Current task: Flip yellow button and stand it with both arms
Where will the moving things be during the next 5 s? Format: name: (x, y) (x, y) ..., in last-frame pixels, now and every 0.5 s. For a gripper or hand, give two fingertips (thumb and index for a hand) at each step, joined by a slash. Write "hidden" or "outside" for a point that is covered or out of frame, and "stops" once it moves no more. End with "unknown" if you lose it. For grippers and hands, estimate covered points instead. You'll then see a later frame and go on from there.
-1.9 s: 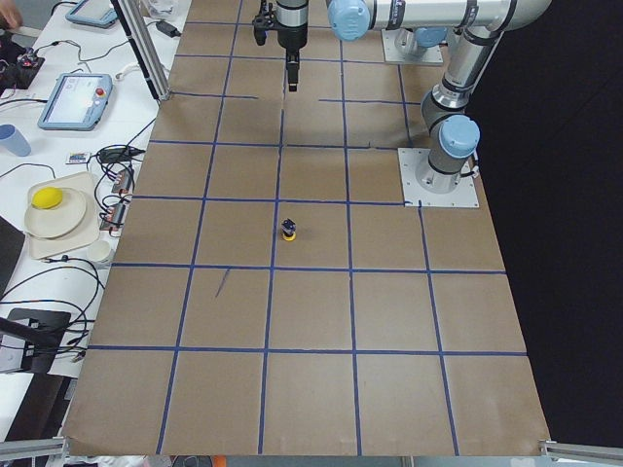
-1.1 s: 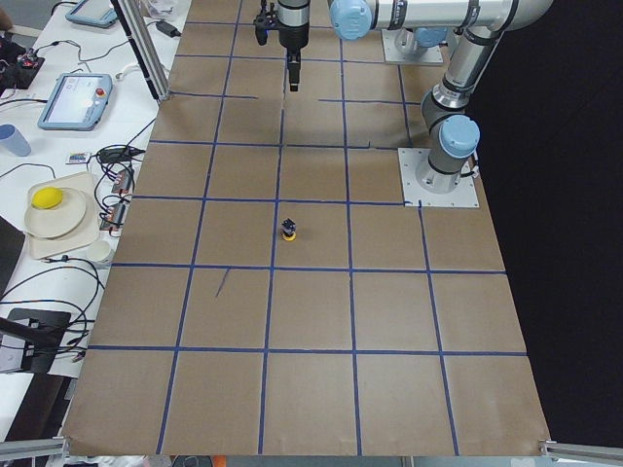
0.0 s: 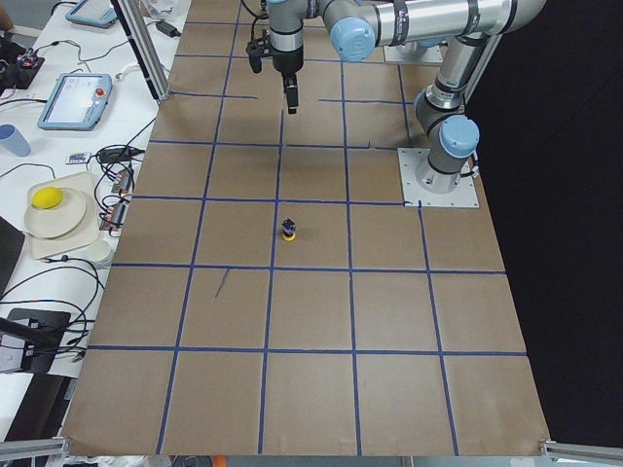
yellow button with black body: (288, 230) (288, 230) (288, 230) (288, 230) (288, 230) (288, 230) (288, 230) (288, 228) (288, 219) (287, 210) (284, 165)
robot's left gripper: (293, 114)/(288, 93) (288, 159)/(283, 137) (284, 195)/(284, 171) (286, 222)/(283, 196) (292, 230)/(290, 205) (290, 233)/(295, 209) (285, 237)/(297, 214) (280, 238)/(298, 219) (282, 237)/(298, 224) (288, 229)/(295, 223) (282, 181)/(288, 173)

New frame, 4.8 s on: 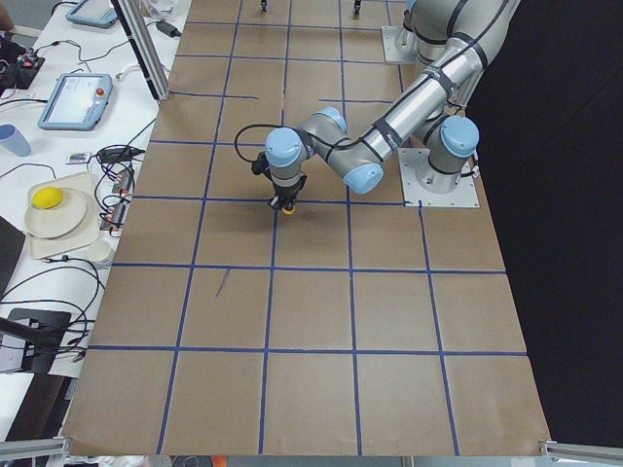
yellow button with black body: (287, 205) (281, 117) (275, 36) hidden hidden hidden hidden hidden hidden hidden hidden
person's hand: (7, 27)/(12, 25) (6, 27)/(11, 25) (9, 27)/(14, 25) (42, 19)/(47, 21) (51, 18)/(56, 21) stops
robot's left gripper: (286, 209)/(293, 202) (274, 134)/(278, 124) (267, 51)/(268, 40) (272, 8)/outside outside outside outside stops

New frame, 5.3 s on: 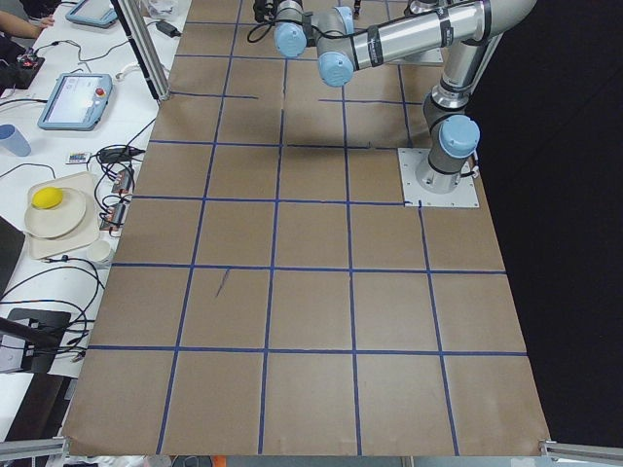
robot's left gripper: outside outside outside (284, 3)/outside (282, 30)/outside (274, 82)/(272, 53) (284, 103)/(282, 80) (302, 95)/(299, 74) (302, 93)/(301, 73) stops
robot's right gripper: outside outside outside outside (303, 2)/(302, 8) (313, 9)/(308, 8) (312, 4)/(305, 2) stops

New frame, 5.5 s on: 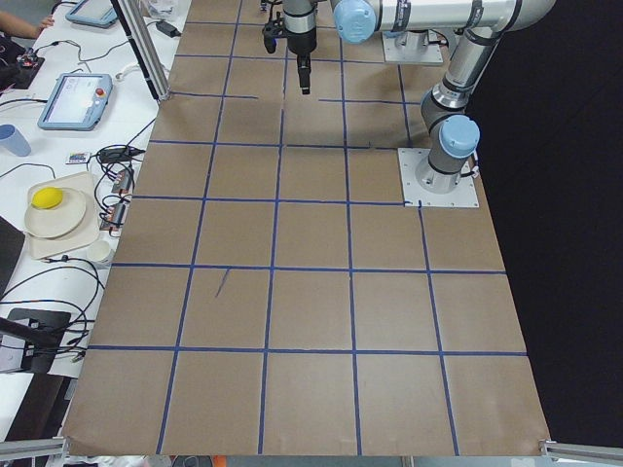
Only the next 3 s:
robot's right gripper: (312, 5)/(304, 3) (311, 6)/(303, 4) (315, 5)/outside outside outside outside outside

